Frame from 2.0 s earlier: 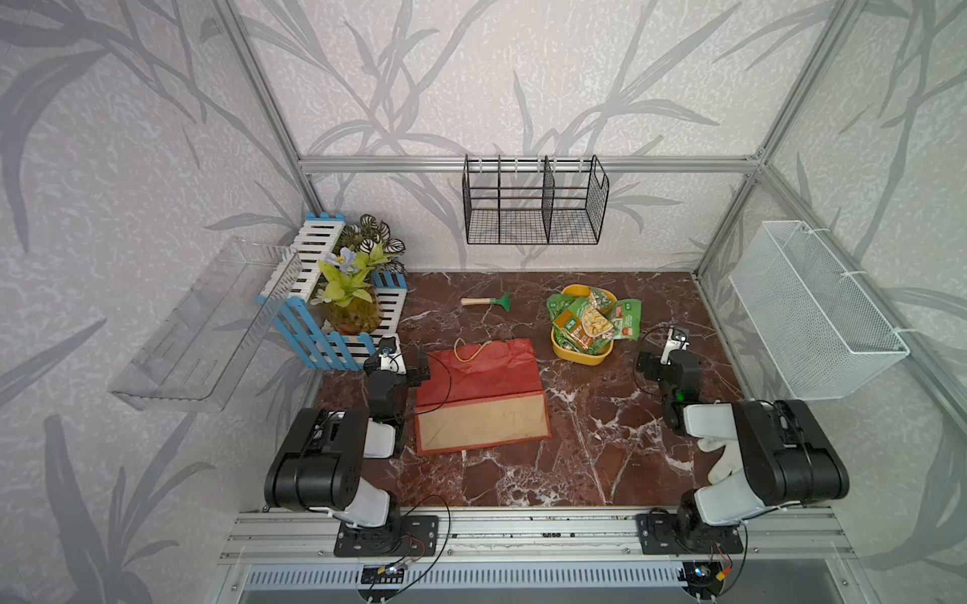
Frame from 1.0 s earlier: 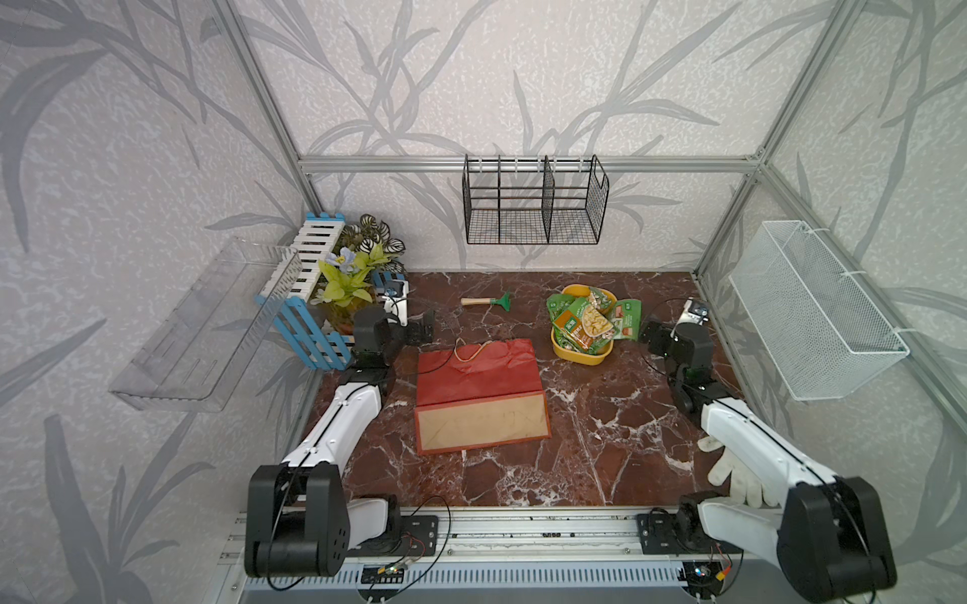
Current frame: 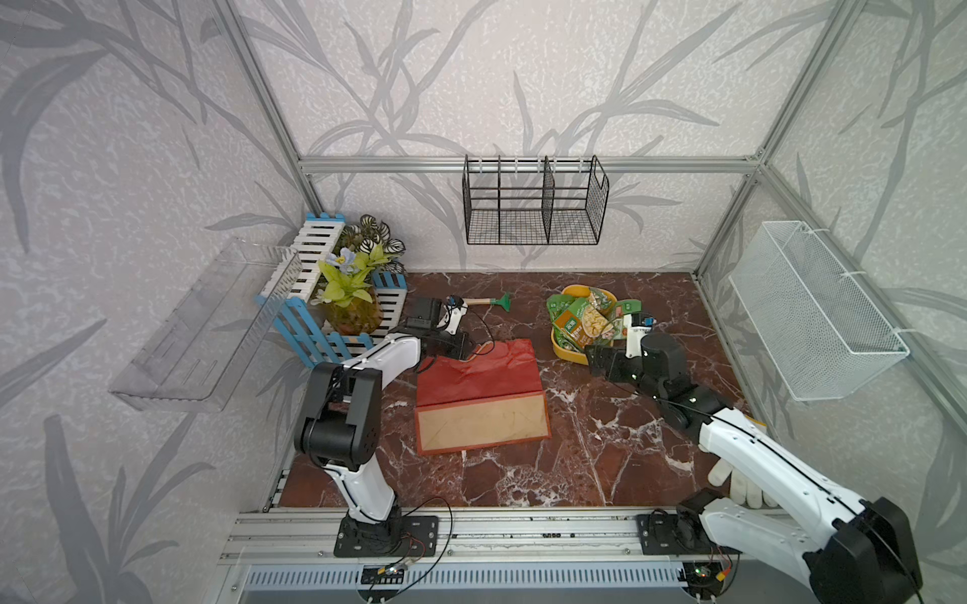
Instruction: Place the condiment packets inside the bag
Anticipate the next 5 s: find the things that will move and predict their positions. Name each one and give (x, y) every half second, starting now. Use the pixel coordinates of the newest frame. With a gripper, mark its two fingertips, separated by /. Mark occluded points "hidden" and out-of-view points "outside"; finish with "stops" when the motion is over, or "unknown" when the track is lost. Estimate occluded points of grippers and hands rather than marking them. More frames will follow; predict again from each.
red paper bag: (481, 396) (482, 393) (515, 307) (514, 365) (511, 369) (509, 367) (507, 358) (506, 341) (502, 334) (496, 330) (485, 330)
robot's left gripper: (460, 342)/(476, 346) (472, 341)/(473, 341) (496, 301)/(497, 301) (491, 357)/(491, 358) (483, 371)/(483, 372) (479, 370)/(479, 371) (454, 319)/(478, 347) (451, 306)/(492, 323) (444, 316)/(480, 323) (463, 328)/(483, 333) (450, 325)/(451, 325)
robot's right gripper: (586, 349)/(618, 351) (583, 350)/(615, 351) (582, 349)/(615, 345) (561, 336)/(595, 329) (515, 341)/(548, 324) (504, 345)/(525, 333) (528, 333)/(528, 333) (524, 329)/(524, 329) (524, 324)/(524, 324) stops

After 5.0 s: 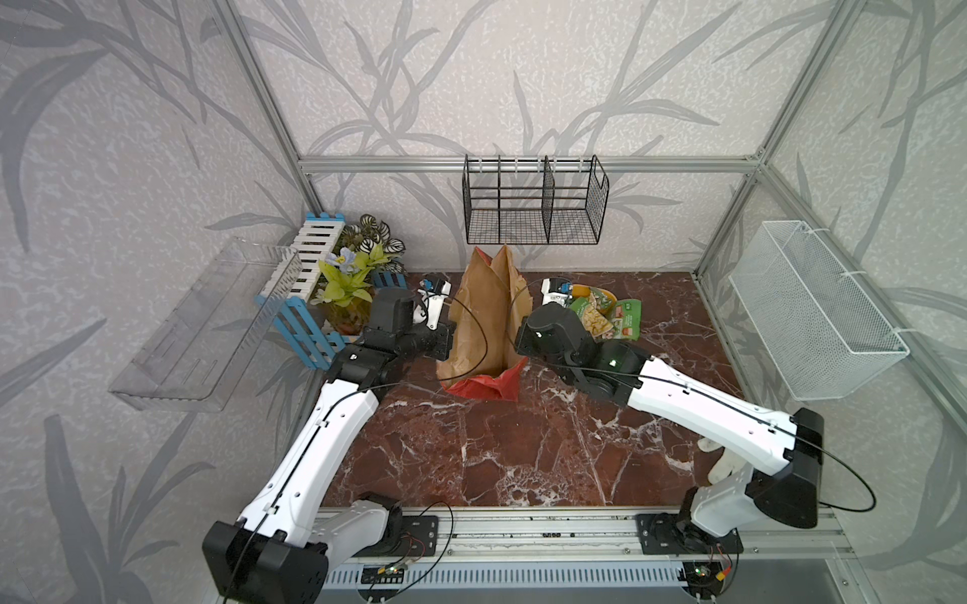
red paper bag: (485, 329) (489, 341) (494, 370) (504, 380) (489, 361) stops
robot's left gripper: (453, 325)/(454, 325) (427, 335)/(429, 336) (429, 334)/(438, 341) (429, 320)/(447, 331) (416, 308)/(435, 316) (404, 305)/(423, 310) (381, 312)/(406, 316) (369, 333)/(407, 334) (369, 350)/(405, 346) (385, 360)/(418, 359) (386, 357)/(419, 357)
robot's right gripper: (525, 320)/(525, 320) (547, 335)/(547, 335) (539, 345)/(539, 345) (528, 348)/(528, 348) (518, 333)/(518, 333) (511, 334)/(511, 334) (511, 335)/(527, 342) (564, 302)/(596, 318) (639, 318)/(665, 343) (622, 314)/(642, 334) (622, 319)/(626, 322)

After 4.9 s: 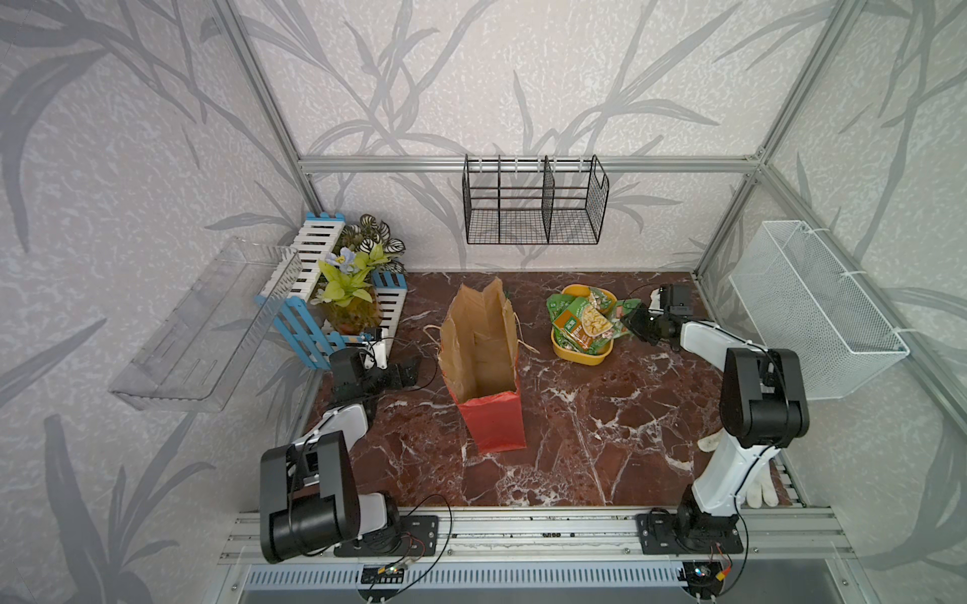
green condiment packet: (621, 317) (626, 313) (636, 305) (617, 286) (556, 276) (492, 295) (488, 331) (488, 361) (488, 379) stops
robot's right gripper: (621, 319)/(627, 324) (630, 313)/(630, 314) (639, 304)/(639, 304) (619, 287)/(620, 287) (553, 272)/(554, 272) (493, 297)/(493, 297) (486, 306)/(496, 302) (564, 282)/(595, 281) (563, 315)/(600, 313) (545, 324)/(578, 315) (551, 330)/(579, 321)

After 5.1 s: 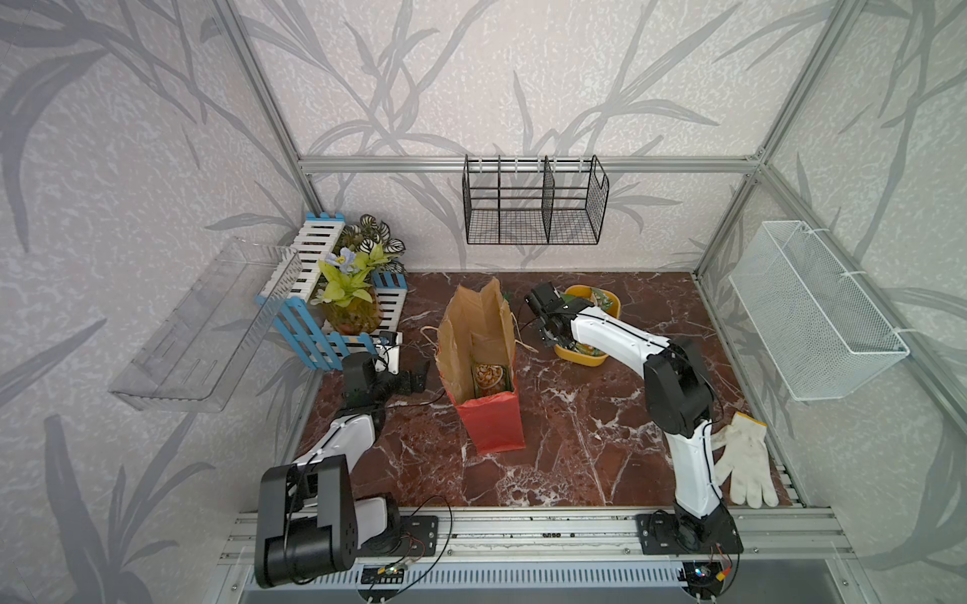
green and yellow condiment packet: hidden hidden hidden (593, 322) (600, 323) (601, 317) (564, 281) (505, 287) (481, 304) (492, 369) (494, 377)
robot's right gripper: (552, 330)/(579, 321) (565, 326)/(586, 320) (581, 311)/(585, 310) (606, 312)/(607, 312) (609, 319)/(623, 321) (614, 314)/(614, 314) (596, 279)/(596, 279) (503, 287)/(503, 287) (486, 308)/(493, 304) (532, 290)/(564, 283) (581, 297)/(619, 299)

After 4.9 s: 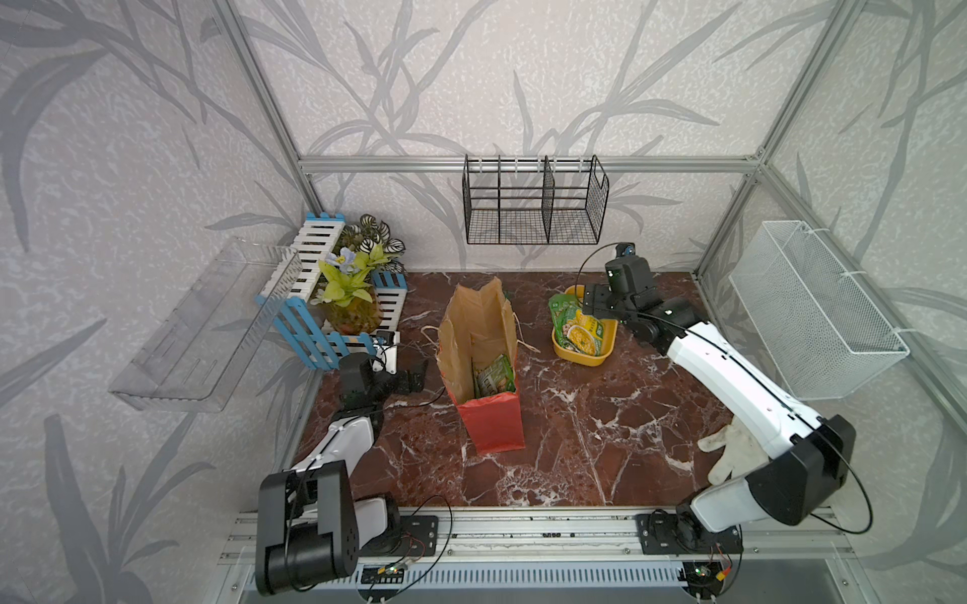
green and white condiment packet: (579, 334) (579, 334) (579, 334) (579, 333) (581, 326) (583, 320) (585, 314) (565, 297) (526, 301) (491, 320) (495, 371)
robot's right gripper: (587, 290)/(625, 293) (566, 326)/(598, 320) (561, 331)/(591, 323) (565, 332)/(590, 325) (584, 330)/(603, 327) (597, 321)/(599, 321) (605, 304)/(607, 304) (595, 289)/(597, 289) (530, 294)/(532, 294) (494, 318)/(503, 314) (556, 281)/(586, 278)

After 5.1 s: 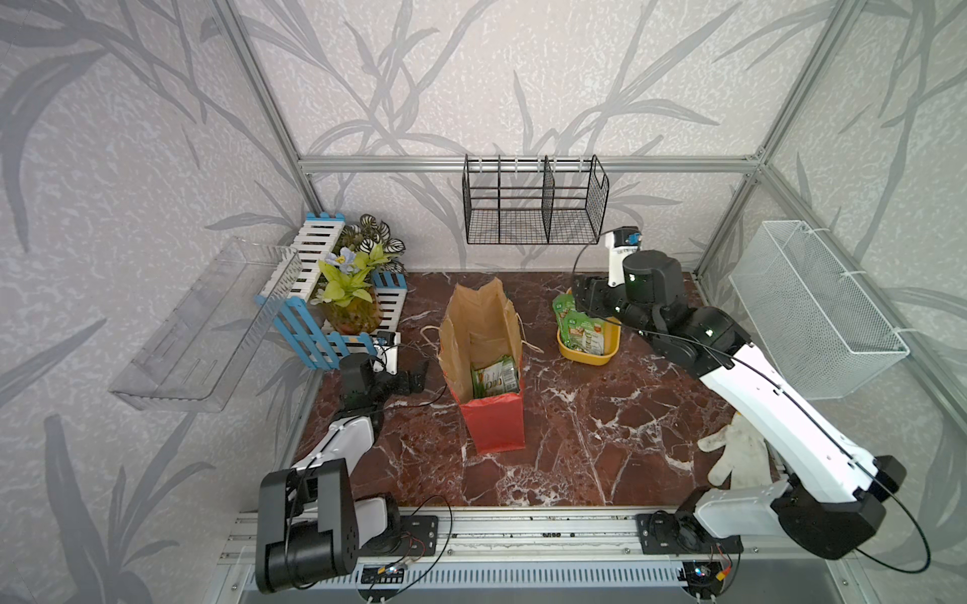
green condiment packet: (570, 311) (570, 311) (570, 311) (569, 312) (568, 314) (575, 308) (573, 293) (510, 294) (485, 320) (483, 353) (482, 373)
robot's right gripper: (571, 278)/(602, 278) (577, 306)/(610, 310) (550, 307)/(581, 307) (542, 303)/(568, 302) (554, 300)/(557, 300) (568, 292)/(569, 292) (573, 277)/(573, 277) (520, 270)/(520, 270) (481, 295)/(485, 293) (528, 275)/(562, 264) (588, 290)/(622, 291)

